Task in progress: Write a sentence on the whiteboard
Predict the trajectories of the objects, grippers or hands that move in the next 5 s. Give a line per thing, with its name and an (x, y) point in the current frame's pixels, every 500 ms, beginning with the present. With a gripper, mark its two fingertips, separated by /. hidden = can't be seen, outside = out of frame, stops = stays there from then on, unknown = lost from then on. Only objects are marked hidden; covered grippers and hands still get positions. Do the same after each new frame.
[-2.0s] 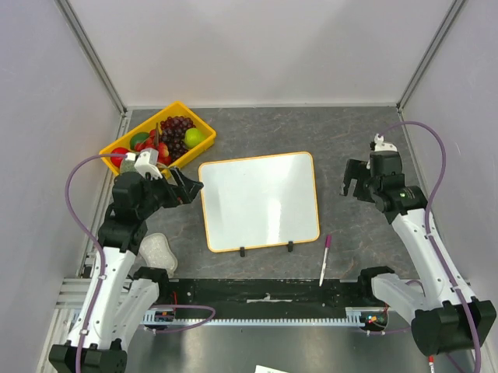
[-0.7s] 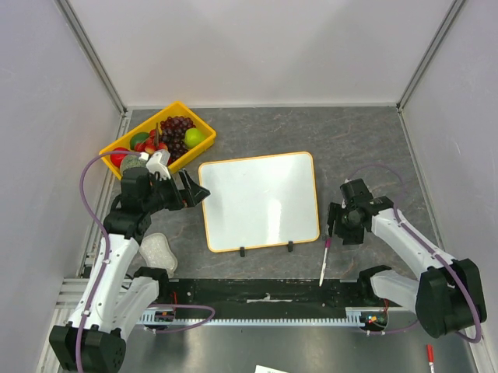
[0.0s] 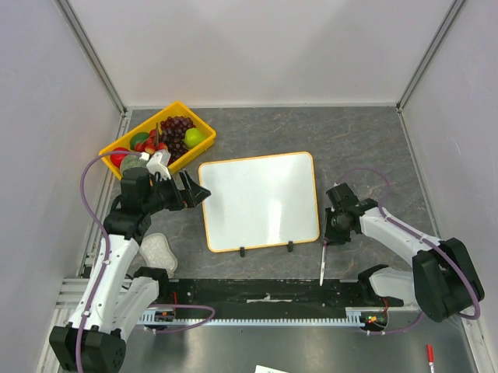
white marker with magenta cap: (323, 260) (328, 256) (333, 218) (331, 207) (331, 204) (327, 201) (302, 181) (258, 165) (247, 172) (249, 182) (248, 192)
robot's left gripper: (189, 194)/(208, 192) (189, 193)/(208, 191) (198, 193)/(213, 195) (259, 201)/(270, 208) (318, 222)/(329, 230) (328, 227)/(328, 227) (301, 203)/(301, 203) (249, 179)/(249, 179) (248, 199)/(248, 199) (247, 209)/(247, 209) (244, 219)/(244, 219)
robot's right gripper: (323, 243)/(327, 243) (332, 240)/(332, 240) (341, 196)/(341, 196) (337, 187)/(337, 187) (338, 186)/(338, 186) (338, 185)/(338, 185) (317, 180)/(343, 183) (292, 171)/(309, 165) (253, 183)/(259, 171) (244, 189)/(245, 181) (246, 198)/(245, 191)

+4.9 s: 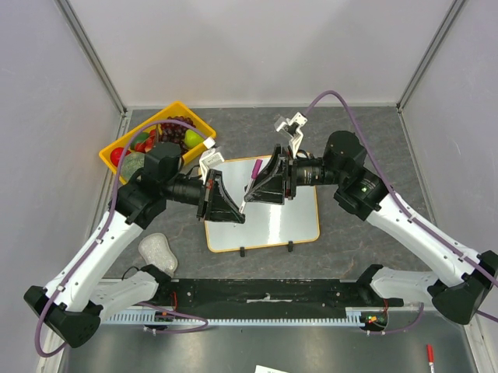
white marker with magenta cap: (248, 192) (247, 197) (250, 199) (250, 201) (251, 204) (260, 200) (268, 196) (277, 191) (286, 179) (294, 182) (293, 182)
robot's left gripper: (245, 218)/(245, 218) (243, 222)/(243, 222) (244, 225)/(244, 225) (245, 227)/(245, 227) (244, 223)/(245, 234) (233, 217)/(242, 226) (226, 219)/(240, 225) (221, 190)/(241, 194) (196, 188)/(215, 188) (201, 188)/(216, 185) (201, 178)/(215, 175)
robot's right gripper: (245, 197)/(245, 189) (246, 202)/(246, 199) (246, 204)/(246, 202) (245, 206)/(245, 205) (246, 209)/(246, 209) (264, 206)/(264, 206) (281, 207)/(281, 207) (273, 194)/(273, 194) (281, 179)/(281, 179) (290, 183)/(290, 183) (289, 185)/(289, 185)

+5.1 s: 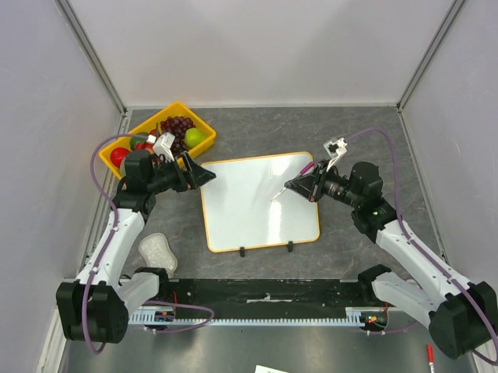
white marker with magenta cap: (293, 182) (293, 177) (296, 179) (296, 180) (296, 179) (291, 181) (273, 178) (264, 170) (259, 167) (253, 169) (243, 164)
robot's left gripper: (200, 177)/(214, 175) (199, 174)/(213, 173) (199, 174)/(213, 174) (198, 174)/(213, 174) (198, 174)/(213, 175) (192, 191)/(208, 187) (200, 191)/(214, 189) (208, 194)/(219, 195) (217, 198)/(223, 199) (218, 200)/(222, 202) (219, 203)/(221, 203)
robot's right gripper: (287, 183)/(287, 183) (288, 177)/(288, 177) (291, 179)/(291, 179) (291, 180)/(291, 180) (291, 179)/(291, 179) (287, 182)/(287, 182) (269, 179)/(269, 179) (260, 170)/(260, 170) (255, 168)/(255, 168) (249, 169)/(249, 169) (240, 164)/(240, 164)

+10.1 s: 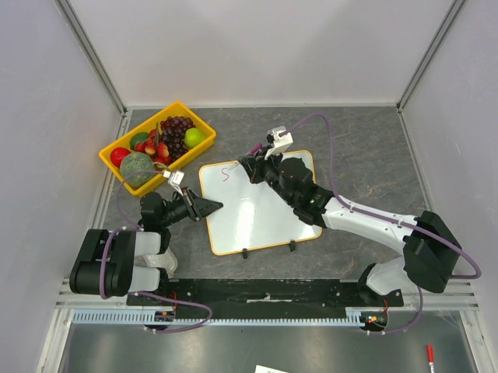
robot's right gripper: (243, 157)/(243, 157) (242, 159)/(242, 159) (242, 158)/(242, 158) (247, 156)/(247, 156) (249, 154)/(249, 154) (246, 155)/(246, 155) (245, 154)/(245, 154) (245, 157)/(245, 157) (246, 162)/(246, 162) (248, 164)/(248, 164) (252, 162)/(252, 162)

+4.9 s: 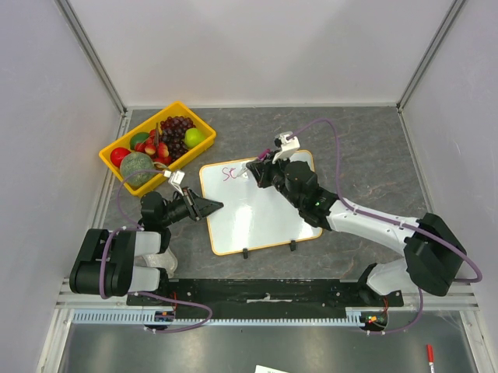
white marker with magenta cap: (254, 162) (253, 156) (252, 153) (252, 155) (255, 160) (255, 162) (255, 157) (256, 156) (256, 155) (258, 155) (261, 152)
robot's right gripper: (251, 162)/(251, 162) (251, 155)/(251, 155) (250, 154)/(250, 154) (250, 154)/(250, 154) (253, 161)/(253, 161) (253, 163)/(253, 163) (252, 158)/(252, 158) (254, 156)/(254, 156) (254, 156)/(254, 156) (256, 156)/(256, 156) (258, 152)/(258, 152)

